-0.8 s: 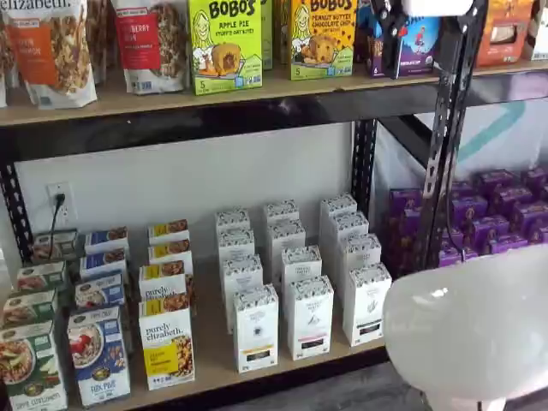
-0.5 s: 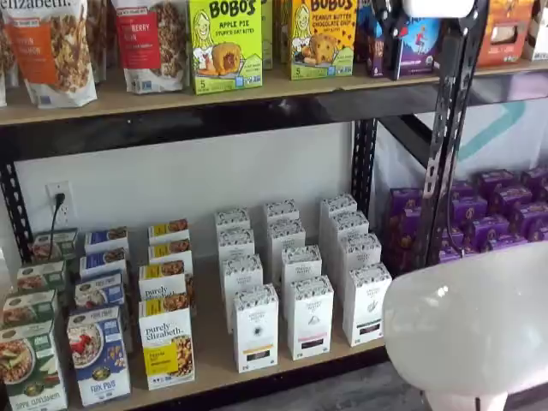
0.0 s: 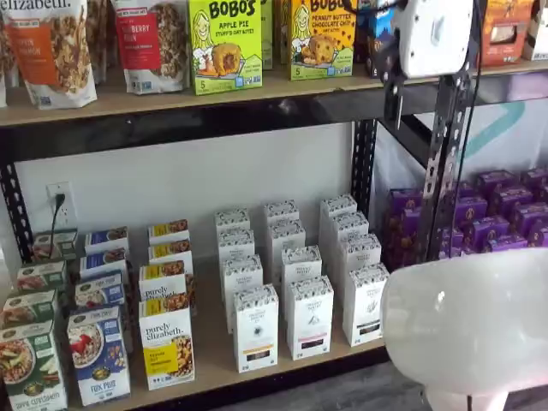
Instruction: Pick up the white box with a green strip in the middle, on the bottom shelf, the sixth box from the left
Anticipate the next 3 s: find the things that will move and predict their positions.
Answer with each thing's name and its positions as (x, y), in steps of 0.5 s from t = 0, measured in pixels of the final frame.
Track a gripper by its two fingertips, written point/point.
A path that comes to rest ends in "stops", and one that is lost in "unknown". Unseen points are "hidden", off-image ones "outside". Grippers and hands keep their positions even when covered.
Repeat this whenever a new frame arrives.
black two-finger gripper: (397, 129)/(452, 125) (382, 203)/(432, 198) (372, 243)/(421, 236) (361, 283)/(410, 274) (349, 299)/(396, 289) (341, 299)/(387, 289) (342, 300)/(387, 289)

